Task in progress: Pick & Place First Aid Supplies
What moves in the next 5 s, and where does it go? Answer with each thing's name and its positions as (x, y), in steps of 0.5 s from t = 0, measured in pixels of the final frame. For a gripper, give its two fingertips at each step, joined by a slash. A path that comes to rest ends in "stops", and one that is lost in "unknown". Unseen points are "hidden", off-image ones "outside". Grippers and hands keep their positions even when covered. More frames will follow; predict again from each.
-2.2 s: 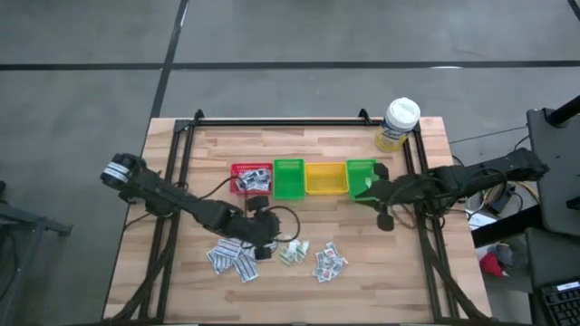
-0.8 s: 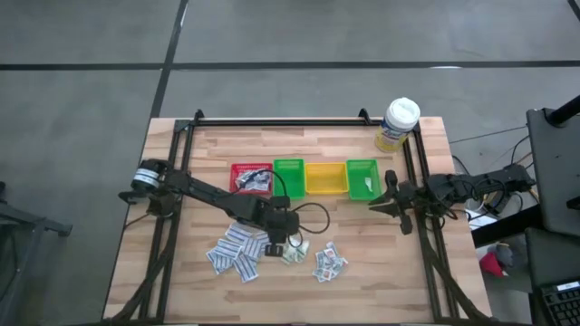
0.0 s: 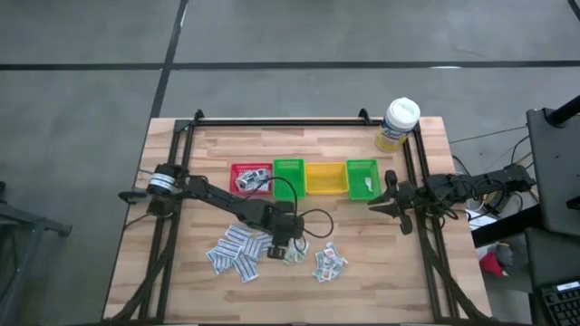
small green-white packet: (295, 246) (295, 246) (295, 246) (295, 246) (295, 246) (295, 245) hidden hidden (328, 209) hidden hidden
robot's left gripper: (291, 231)/(289, 239) (293, 231)/(291, 238) (292, 232)/(292, 233) (292, 233)/(292, 233) (292, 230)/(292, 230) (297, 230)/(297, 230) (312, 219)/(312, 219) (321, 202)/(321, 202) (322, 196)/(322, 196) (319, 198)/(319, 198) (311, 203)/(311, 203)
robot's right gripper: (369, 209)/(368, 205) (369, 208)/(368, 205) (369, 209)/(368, 205) (368, 208)/(368, 205) (369, 209)/(367, 205) (368, 209)/(367, 205) (366, 210)/(365, 207) (353, 217)/(352, 210) (334, 214)/(334, 203) (328, 214)/(330, 203) (336, 217)/(338, 206)

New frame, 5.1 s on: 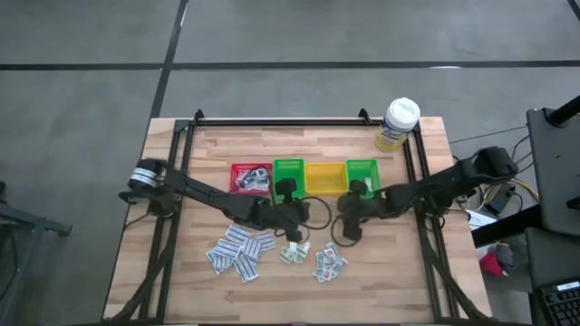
robot's left gripper: (308, 204)/(308, 204) (291, 211)/(291, 211) (272, 214)/(272, 214) (271, 216)/(271, 216) (271, 216)/(271, 216) (270, 216)/(270, 216) (270, 216)/(270, 216) (270, 217)/(270, 217) (270, 217)/(270, 217) (270, 219)/(270, 219) (274, 235)/(274, 235)
robot's right gripper: (336, 216)/(338, 206) (334, 212)/(336, 203) (334, 210)/(335, 203) (333, 210)/(334, 205) (328, 209)/(328, 208) (338, 205)/(338, 205) (364, 189)/(364, 189) (362, 184)/(363, 184) (365, 186)/(366, 186) (363, 188)/(366, 183) (362, 195)/(364, 190)

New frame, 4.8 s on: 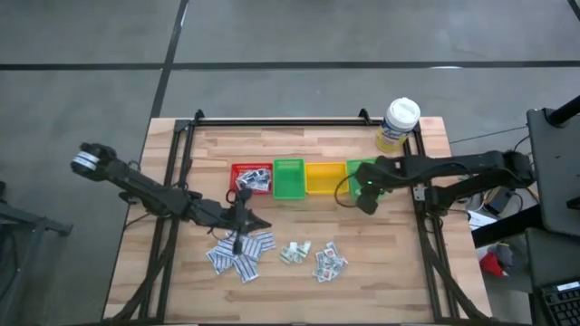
robot's left gripper: (271, 226)/(271, 226) (277, 247)/(277, 247) (282, 259)/(282, 259) (284, 258)/(284, 258) (284, 251)/(282, 260) (284, 251)/(282, 260) (285, 253)/(282, 262) (285, 253)/(283, 261) (284, 255)/(283, 261) (284, 257)/(283, 258) (283, 260)/(283, 260)

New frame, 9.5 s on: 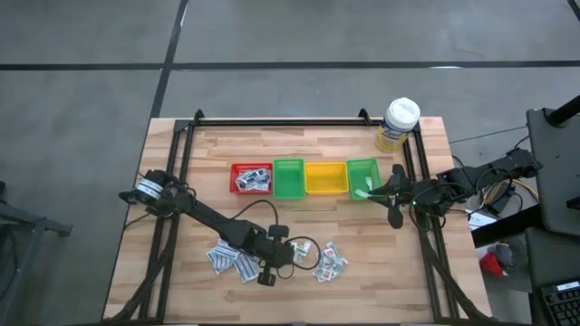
robot's left gripper: (286, 263)/(286, 263) (298, 254)/(298, 254) (325, 227)/(325, 227) (329, 218)/(329, 218) (326, 214)/(326, 214) (324, 211)/(324, 211) (325, 215)/(325, 215) (326, 215)/(326, 215) (322, 215)/(322, 216) (318, 215)/(318, 215) (295, 216)/(296, 218)
robot's right gripper: (368, 198)/(368, 194) (367, 197)/(368, 194) (355, 214)/(354, 210) (342, 218)/(341, 208) (329, 221)/(329, 208) (329, 219)/(329, 206) (329, 216)/(329, 204) (330, 211)/(330, 210) (331, 207)/(331, 207) (332, 206)/(332, 206) (332, 223)/(332, 223)

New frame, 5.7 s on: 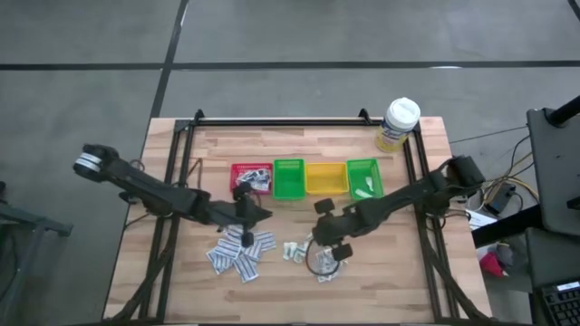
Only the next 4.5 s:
robot's right gripper: (320, 235)/(318, 230) (319, 239)/(315, 231) (317, 237)/(314, 230) (315, 233)/(314, 232) (323, 220)/(323, 220) (350, 182)/(350, 182) (360, 175)/(360, 175) (365, 181)/(365, 181) (361, 183)/(363, 180) (358, 189)/(360, 184)

